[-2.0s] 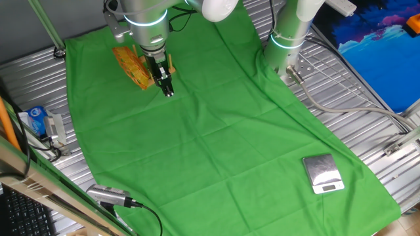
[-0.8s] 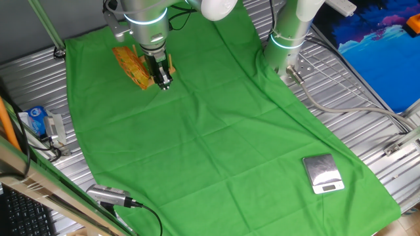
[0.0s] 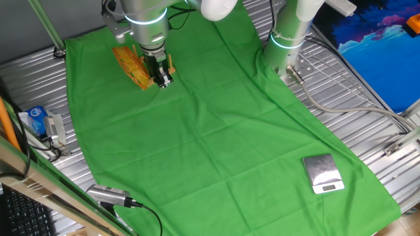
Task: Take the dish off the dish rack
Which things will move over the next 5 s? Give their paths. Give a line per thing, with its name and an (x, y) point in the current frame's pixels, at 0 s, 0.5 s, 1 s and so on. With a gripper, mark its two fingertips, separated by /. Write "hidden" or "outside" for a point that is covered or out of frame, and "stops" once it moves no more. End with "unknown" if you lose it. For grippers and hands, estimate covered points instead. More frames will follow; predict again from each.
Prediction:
gripper: (162, 88)/(162, 88) (162, 87)/(162, 87) (162, 87)/(162, 87) (153, 86)/(153, 86) (138, 82)/(138, 82) (136, 82)/(136, 82) (139, 86)/(139, 86) (143, 92)/(139, 91) (147, 95)/(137, 93) (148, 99)/(139, 97) (148, 100)/(139, 97)

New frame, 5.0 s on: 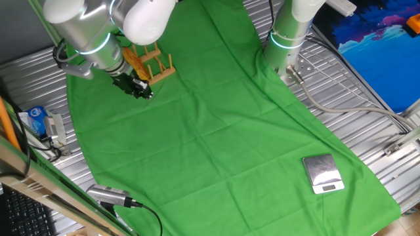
gripper: (148, 100)/(139, 97) (149, 99)/(140, 96) (149, 100)/(140, 98) (150, 99)/(141, 98) (150, 100)/(141, 97) (151, 99)/(141, 97) (150, 99)/(141, 97) (153, 95)/(138, 94) (152, 85)/(132, 85) (147, 77)/(126, 80) (145, 69)/(125, 73)

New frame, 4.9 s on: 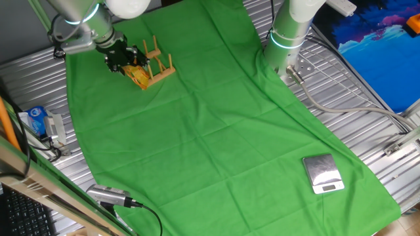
gripper: (146, 70)/(125, 74) (144, 65)/(124, 70) (143, 60)/(123, 66) (143, 58)/(123, 64) (144, 58)/(123, 64) (145, 57)/(120, 63) (145, 58)/(120, 62) (145, 57)/(120, 63) (144, 56)/(119, 64) (142, 56)/(119, 65) (140, 58)/(122, 65)

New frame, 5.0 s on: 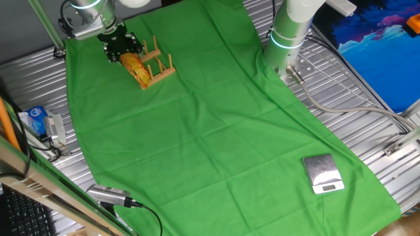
gripper: (141, 58)/(122, 65) (138, 60)/(126, 64) (138, 60)/(126, 64) (138, 60)/(126, 64) (138, 60)/(126, 64) (138, 60)/(126, 64) (135, 59)/(130, 61) (134, 60)/(131, 60) (134, 59)/(131, 60) (135, 57)/(132, 57) (135, 55)/(132, 56)

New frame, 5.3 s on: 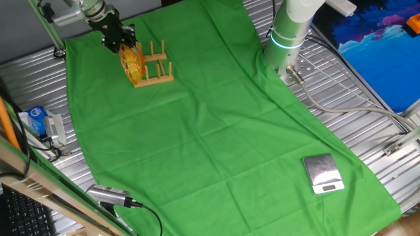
orange woven dish: (132, 62) (132, 59) (133, 57) (132, 54) (129, 53) (125, 55) (126, 63) (127, 70) (127, 74) stops
gripper: (136, 53)/(133, 54) (136, 51)/(133, 52) (137, 49)/(135, 50) (137, 47)/(134, 48) (132, 46)/(129, 47) (129, 51)/(127, 51) (130, 60)/(127, 60) (131, 69)/(128, 69) (132, 72)/(129, 72) stops

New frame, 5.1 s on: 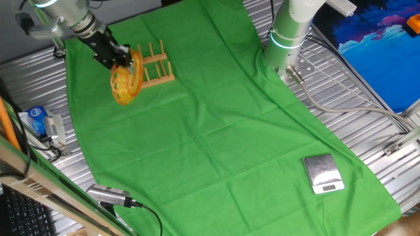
orange woven dish: (127, 77) (133, 88) (136, 101) (137, 106) (138, 107) (141, 115) (143, 123) (146, 129) stops
gripper: (132, 72)/(129, 73) (138, 85)/(135, 85) (143, 104)/(140, 104) (143, 105)/(140, 105) (144, 105)/(141, 104) (146, 115)/(143, 114) (148, 126)/(145, 125) (152, 133)/(150, 132) stops

